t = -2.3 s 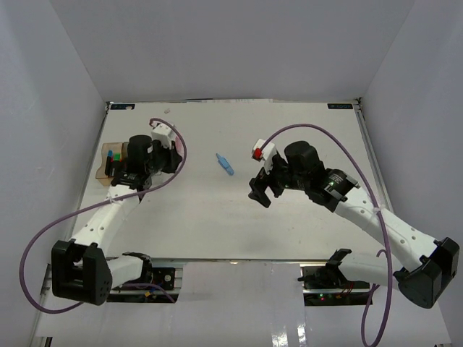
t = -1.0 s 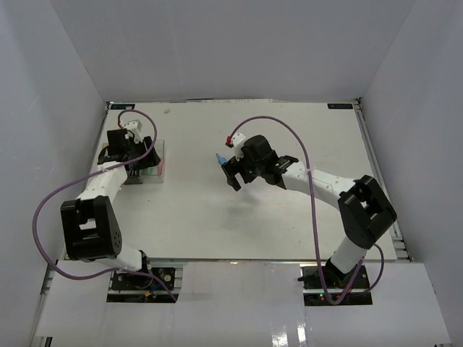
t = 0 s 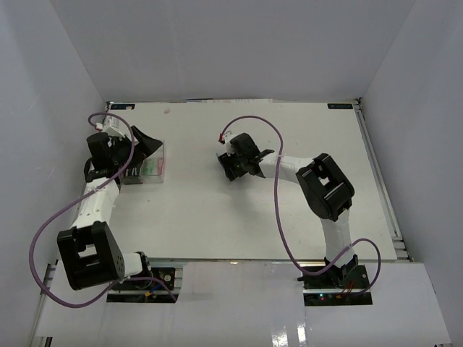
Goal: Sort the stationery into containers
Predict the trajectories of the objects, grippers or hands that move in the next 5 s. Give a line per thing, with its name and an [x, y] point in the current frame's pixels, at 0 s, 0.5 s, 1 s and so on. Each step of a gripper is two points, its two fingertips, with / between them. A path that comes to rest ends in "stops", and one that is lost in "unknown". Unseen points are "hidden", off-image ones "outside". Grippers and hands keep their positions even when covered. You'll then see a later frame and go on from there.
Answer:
robot's left gripper: [147, 152]/[160, 142] [150, 152]/[161, 144] [181, 167]/[192, 162] [203, 176]/[214, 171] [208, 183]/[216, 181] [221, 178]/[229, 177] [216, 172]/[225, 170] [215, 165]/[224, 164] [216, 163]/[225, 162] stops
robot's right gripper: [227, 175]/[237, 168] [229, 172]/[233, 169] [229, 180]/[233, 178] [228, 182]/[231, 179] [233, 179]/[237, 175] [232, 179]/[235, 175] [233, 178]/[236, 174] [234, 182]/[237, 178] [234, 183]/[237, 179] [233, 179]/[236, 175] [234, 179]/[237, 175]

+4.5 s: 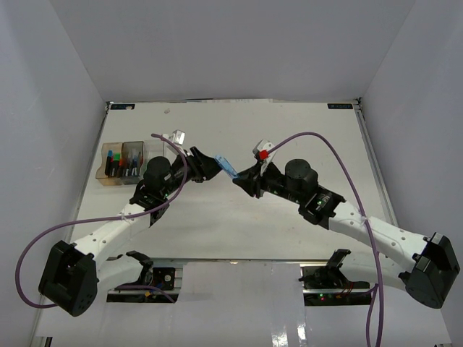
blue highlighter: [226, 167] [229, 169] [233, 171] [236, 173] [235, 175] [234, 176] [234, 176] [235, 176] [237, 176] [237, 176] [232, 172]
robot's left gripper: [219, 163]/[227, 162] [219, 165]/[227, 164] [202, 146]/[218, 148] [221, 156]/[230, 159] [224, 162]/[229, 163] [224, 163]/[229, 164] [227, 167]/[230, 168] [229, 169]/[231, 170] [234, 171]/[236, 171] stops
robot's right gripper: [233, 179]/[236, 175] [234, 179]/[237, 175] [241, 180]/[244, 175] [241, 180]/[244, 175] [239, 182]/[242, 177] [239, 182]/[242, 176] [239, 182]/[242, 177] [239, 184]/[241, 178] [242, 184]/[245, 179] [242, 184]/[245, 179] [234, 184]/[245, 162]

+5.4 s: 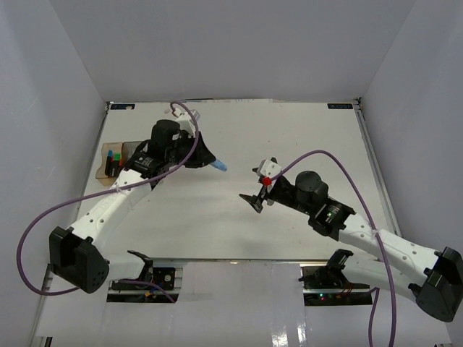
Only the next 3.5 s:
blue highlighter: [216, 163] [152, 158] [152, 160] [155, 167] stops
robot's left gripper: [212, 158]/[214, 158] [147, 158]/[150, 156] [142, 157]/[145, 154] [138, 162]/[152, 150] [123, 152]/[146, 145] [127, 178]/[152, 174] stops
robot's right gripper: [239, 194]/[251, 170] [244, 204]/[256, 183] [248, 205]/[261, 183] [250, 205]/[263, 184] [278, 179]/[301, 167] [303, 176]/[330, 170] stops

